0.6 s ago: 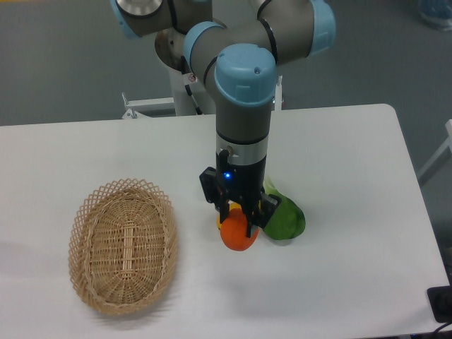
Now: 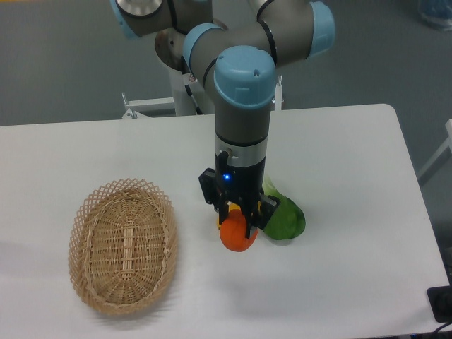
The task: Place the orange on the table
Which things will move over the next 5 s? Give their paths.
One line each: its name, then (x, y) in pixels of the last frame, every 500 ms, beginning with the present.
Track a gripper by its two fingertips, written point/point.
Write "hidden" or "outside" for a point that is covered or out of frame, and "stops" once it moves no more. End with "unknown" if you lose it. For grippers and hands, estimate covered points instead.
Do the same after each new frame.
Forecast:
orange fruit: (238, 231) (235, 246) (232, 260) (227, 263) (221, 262) (218, 260) stops
gripper: (248, 234)/(224, 222) (248, 235)/(224, 223) (243, 260)/(219, 249) (240, 272)/(217, 261) (231, 264)/(210, 253) (227, 263)/(207, 252) (228, 261)/(205, 249) (234, 264)/(200, 246) (251, 258)/(214, 240) (263, 248)/(224, 226) (284, 226)/(244, 201)

